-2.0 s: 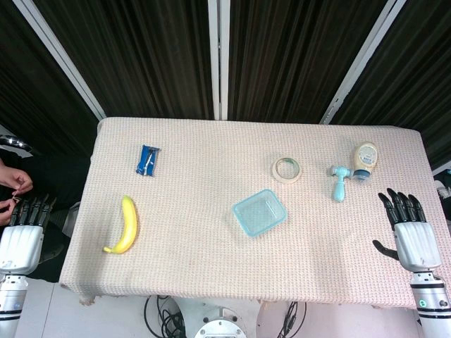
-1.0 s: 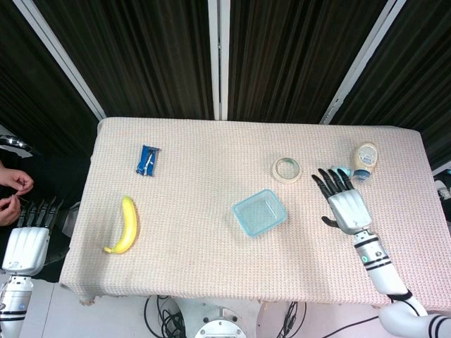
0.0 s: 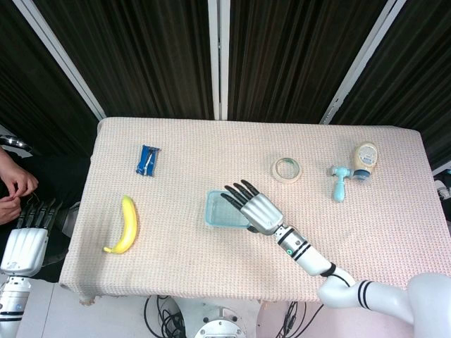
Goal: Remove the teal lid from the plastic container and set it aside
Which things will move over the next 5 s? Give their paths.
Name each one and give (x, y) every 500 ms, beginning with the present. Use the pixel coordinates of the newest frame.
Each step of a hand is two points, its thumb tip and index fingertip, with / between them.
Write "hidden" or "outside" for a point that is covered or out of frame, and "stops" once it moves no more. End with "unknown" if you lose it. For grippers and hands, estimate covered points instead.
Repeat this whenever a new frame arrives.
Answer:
teal plastic lid: (230, 209) (220, 208) (220, 208) (220, 208) (223, 206) (253, 193) (254, 194) (252, 194) (241, 196) (232, 199) (230, 199)
clear plastic container: (230, 211) (220, 210) (220, 210) (220, 210) (223, 208) (253, 195) (254, 196) (252, 196) (241, 198) (232, 201) (230, 201)
left robot hand: (66, 254)/(62, 202) (74, 248)/(73, 199) (78, 245)/(79, 197) (72, 252)/(69, 203) (70, 254)/(66, 205) (73, 254)/(69, 205) (77, 251)/(74, 204) (75, 253)/(71, 205) (77, 253)/(72, 205) (76, 253)/(71, 206) (78, 252)/(75, 205)
right robot hand: (248, 228)/(221, 194) (235, 231)/(209, 198) (254, 218)/(230, 184) (209, 235)/(177, 220) (209, 229)/(178, 214) (242, 208)/(217, 183) (249, 202)/(227, 177) (282, 199)/(258, 163) (253, 207)/(227, 176) (228, 206)/(206, 182) (240, 185)/(221, 165)

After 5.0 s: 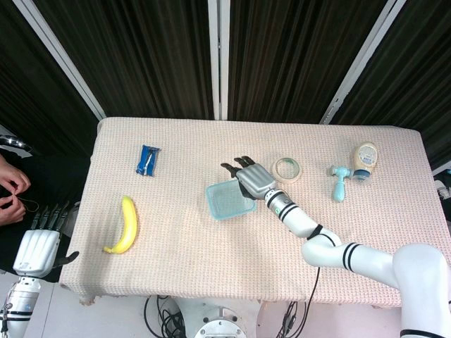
teal plastic lid: (230, 199) (229, 210) (228, 217) (228, 217) (228, 217) (228, 215) (228, 215) (230, 212) (230, 213) (228, 213) (226, 213)
clear plastic container: (230, 201) (229, 211) (228, 218) (228, 218) (228, 218) (228, 217) (228, 217) (230, 214) (230, 215) (228, 214) (226, 215)
left robot hand: (78, 252)/(75, 205) (80, 251)/(78, 204) (114, 244)/(125, 197) (183, 246)/(208, 206) (218, 240)/(242, 200) (217, 235)/(233, 192) (220, 236)/(231, 193) (221, 232)/(229, 191) stops
right robot hand: (240, 185)/(221, 165) (242, 195)/(223, 176) (248, 199)/(230, 177) (287, 205)/(279, 167) (302, 211)/(297, 168) (300, 213)/(295, 170) (300, 215)/(294, 172) (296, 220)/(288, 178) (276, 235)/(261, 206) (251, 239)/(236, 222) (245, 235)/(231, 220)
human hand on the right: (13, 192)/(16, 194) (13, 192)/(16, 193) (11, 190)/(14, 192) (6, 189)/(8, 191) (5, 187)/(6, 191) (5, 188)/(7, 191) (3, 188)/(5, 192) (1, 189)/(3, 193) (1, 189)/(2, 193) (6, 186)/(8, 189) (11, 187)/(13, 189)
human hand on the left: (11, 198)/(16, 196) (11, 196)/(14, 196) (9, 196)/(13, 195) (4, 195)/(9, 195) (4, 195)/(8, 195) (2, 194)/(7, 193) (1, 195)/(4, 194) (2, 198)/(8, 197) (3, 199)/(10, 199) (2, 199)/(9, 199) (10, 202)/(13, 197)

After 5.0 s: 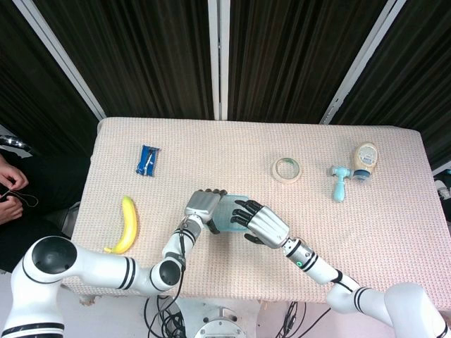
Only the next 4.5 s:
teal plastic lid: (226, 213) (225, 213) (225, 213) (224, 212) (224, 212) (225, 210) (232, 198) (247, 172) (261, 165) (280, 173)
thin rubber band: (23, 199) (25, 197) (26, 193) (34, 195) (25, 197) (14, 198) (7, 200) (15, 195) (20, 186) hidden
left robot hand: (218, 232)/(226, 192) (217, 232)/(225, 192) (216, 232)/(224, 192) (216, 232)/(223, 192) (213, 234)/(222, 192) (208, 231)/(218, 186) (190, 218)/(198, 173) (159, 203)/(160, 156) (127, 200)/(121, 153) (99, 204)/(89, 156)
right robot hand: (245, 235)/(231, 220) (244, 234)/(232, 219) (243, 232)/(232, 218) (243, 229)/(234, 218) (238, 224)/(232, 218) (235, 224)/(229, 219) (243, 206)/(237, 201) (260, 178)/(256, 172) (273, 168)/(268, 158) (290, 182)/(281, 153)
human hand on the right: (11, 187)/(13, 189) (11, 185)/(14, 187) (15, 181)/(16, 185) (21, 182)/(20, 188) (15, 181)/(12, 188) (17, 181)/(17, 189) (12, 178)/(9, 186) (16, 176)/(20, 180) (25, 173)/(27, 177) outside
human hand on the left: (10, 202)/(13, 197) (6, 197)/(10, 195) (7, 199)/(11, 197) (13, 202)/(20, 203) (12, 203)/(22, 201) (7, 213)/(15, 212) (7, 218)/(12, 217) (10, 212)/(16, 212) (9, 197)/(16, 200) (8, 196)/(14, 197)

